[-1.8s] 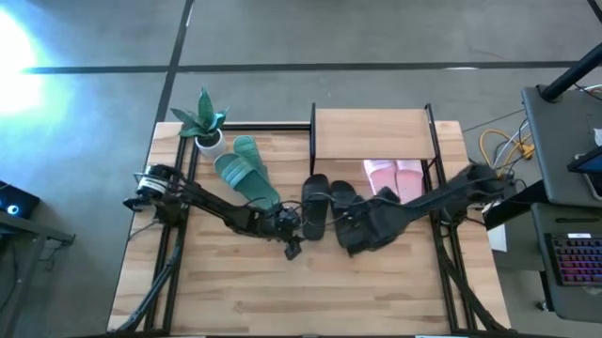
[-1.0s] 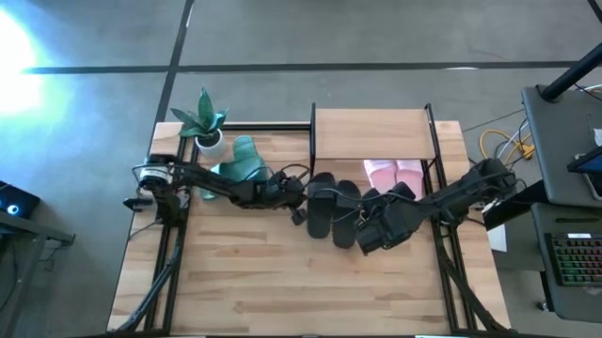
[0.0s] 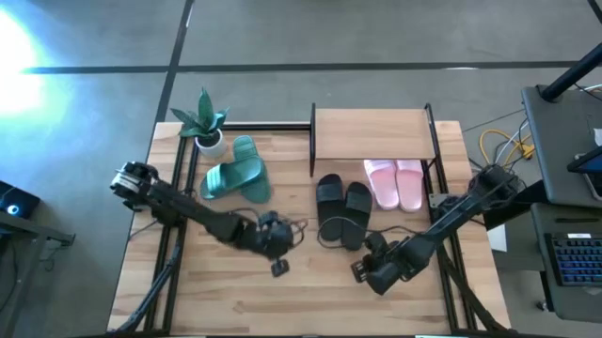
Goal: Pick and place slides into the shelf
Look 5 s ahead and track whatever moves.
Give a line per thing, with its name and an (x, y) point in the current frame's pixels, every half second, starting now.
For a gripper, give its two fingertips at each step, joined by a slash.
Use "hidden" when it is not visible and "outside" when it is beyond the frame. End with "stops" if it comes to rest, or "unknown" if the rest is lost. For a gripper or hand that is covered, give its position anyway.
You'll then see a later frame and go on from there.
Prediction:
black slide: (329, 207) (329, 207) (329, 199) (328, 189) (327, 184) (327, 181) stops
black slide: (356, 216) (355, 202) (355, 199) (355, 199) (354, 197) (354, 193) (354, 189) (353, 185) (353, 181) stops
robot's left gripper: (296, 246)/(296, 246) (300, 258)/(300, 258) (325, 255)/(325, 255) (333, 218)/(333, 218) (329, 233)/(329, 233) (327, 227)/(327, 227) (327, 204)/(327, 204) (329, 234)/(329, 234) (328, 236)/(328, 236) (321, 233)/(321, 233) (308, 222)/(308, 222)
robot's right gripper: (362, 262)/(363, 262) (359, 235)/(359, 235) (366, 235)/(366, 234) (374, 244)/(374, 243) (359, 237)/(360, 237) (358, 217)/(358, 217) (365, 218)/(365, 218) (360, 225)/(361, 225) (357, 209)/(357, 209) (387, 228)/(388, 228) (394, 236)/(395, 236)

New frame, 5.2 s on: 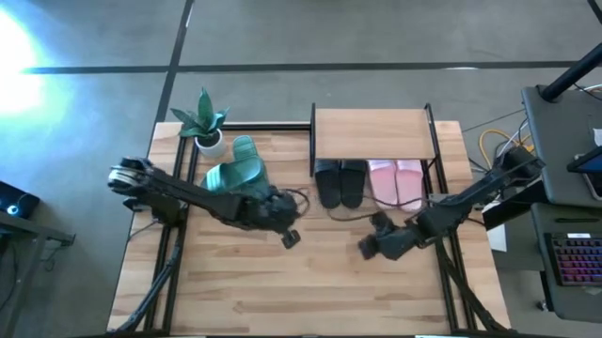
green slide: (232, 177) (232, 177) (232, 177) (232, 177) (232, 177) (232, 177) (232, 177) (232, 177) (239, 172) (272, 159) (322, 144)
robot's left gripper: (300, 214)/(300, 214) (238, 182)/(238, 182) (228, 229)/(228, 229) (215, 231)/(215, 231) (206, 194)/(206, 194) (215, 184)/(221, 185) (217, 181)/(226, 183) (217, 178)/(225, 180) (225, 179)/(225, 179) (265, 153)/(265, 153) (313, 113)/(313, 113)
robot's right gripper: (359, 246)/(359, 246) (316, 225)/(318, 223) (269, 199)/(276, 195) (244, 182)/(252, 180) (276, 175)/(285, 168) (295, 189)/(304, 180) (345, 190)/(357, 183) (366, 200)/(378, 197) (368, 198)/(379, 195) (377, 189)/(387, 186) (397, 167)/(406, 166)

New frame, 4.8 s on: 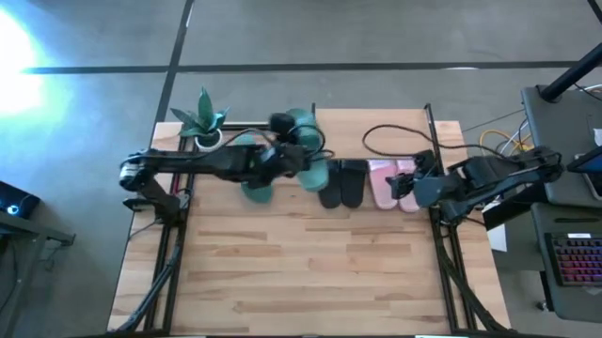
green slide: (307, 149) (345, 135) (363, 134) (374, 134) (371, 136) (365, 136) stops
robot's left gripper: (294, 127)/(294, 128) (337, 114)/(337, 114) (363, 109)/(363, 109) (365, 114)/(365, 114) (361, 107)/(361, 117) (357, 101)/(357, 113) (351, 112)/(351, 124) (318, 115)/(322, 128) (257, 151)/(265, 161) (249, 161)/(259, 169) (238, 183)/(249, 184)
robot's right gripper: (386, 178)/(396, 176) (407, 155)/(415, 155) (407, 155)/(416, 157) (407, 156)/(415, 158) (403, 160)/(412, 162) (400, 161)/(408, 163) (405, 156)/(409, 157) (401, 158)/(406, 159) (394, 165)/(399, 164) (378, 180)/(383, 179) (345, 191)/(349, 189)

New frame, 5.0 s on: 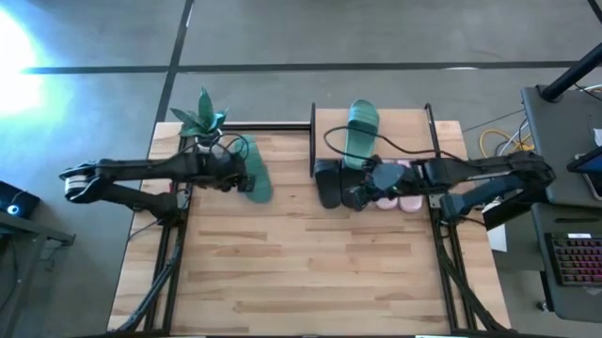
robot's left gripper: (238, 183)/(249, 184) (252, 169)/(260, 169) (234, 192)/(245, 192) (233, 173)/(243, 171) (256, 169)/(266, 172) (257, 196)/(267, 199) (237, 167)/(247, 168) (225, 165)/(232, 167) (218, 165)/(225, 168) stops
robot's right gripper: (345, 191)/(349, 189) (321, 205)/(325, 202) (320, 203)/(324, 200) (316, 195)/(319, 193) (298, 199)/(300, 196) (313, 191)/(316, 188) (295, 195)/(297, 193) (273, 189)/(276, 187) (268, 187)/(278, 187) (262, 179)/(272, 181) (268, 178)/(268, 178)

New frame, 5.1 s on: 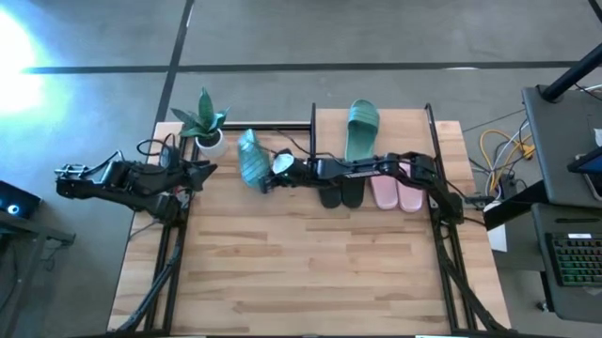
green slide: (254, 161) (264, 173) (274, 186) (280, 194) (281, 194) (281, 194) (281, 194) (281, 194) (272, 195) (255, 189) (259, 198)
robot's left gripper: (214, 164)/(220, 168) (213, 160)/(220, 163) (220, 161)/(226, 164) (238, 180)/(245, 185) (265, 194)/(268, 195) (284, 195)/(287, 196) (275, 188)/(280, 190) (279, 194)/(288, 197) (292, 196)/(292, 196) (251, 174)/(251, 174) (269, 189)/(269, 188)
robot's right gripper: (266, 175)/(267, 175) (283, 176)/(283, 175) (305, 198)/(303, 195) (302, 212)/(302, 198) (320, 193)/(329, 182) (370, 169)/(382, 163) (370, 182)/(382, 177) (371, 174)/(383, 168) (371, 174)/(383, 169) (370, 173)/(382, 170) (357, 177)/(369, 174)

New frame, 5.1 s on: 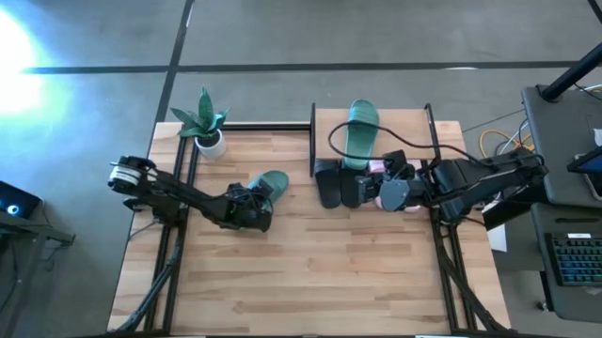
green slide: (261, 200) (260, 200) (260, 200) (260, 200) (261, 201) (267, 196) (306, 153) (326, 131) (333, 131) stops
robot's left gripper: (268, 190)/(269, 189) (270, 203)/(277, 197) (272, 193)/(276, 207) (264, 194)/(263, 206) (268, 188)/(268, 195) (271, 178)/(271, 178) (303, 130)/(303, 130) (318, 109)/(318, 109) (326, 111)/(326, 111) (323, 108)/(327, 113) (321, 104)/(327, 116)
robot's right gripper: (357, 177)/(369, 174) (357, 178)/(368, 175) (357, 177)/(369, 173) (358, 175)/(369, 171) (358, 172)/(370, 169) (364, 162)/(375, 159) (393, 138)/(403, 135) (396, 137)/(407, 133) (391, 142)/(402, 140) (386, 149)/(397, 147) (388, 153)/(400, 151)

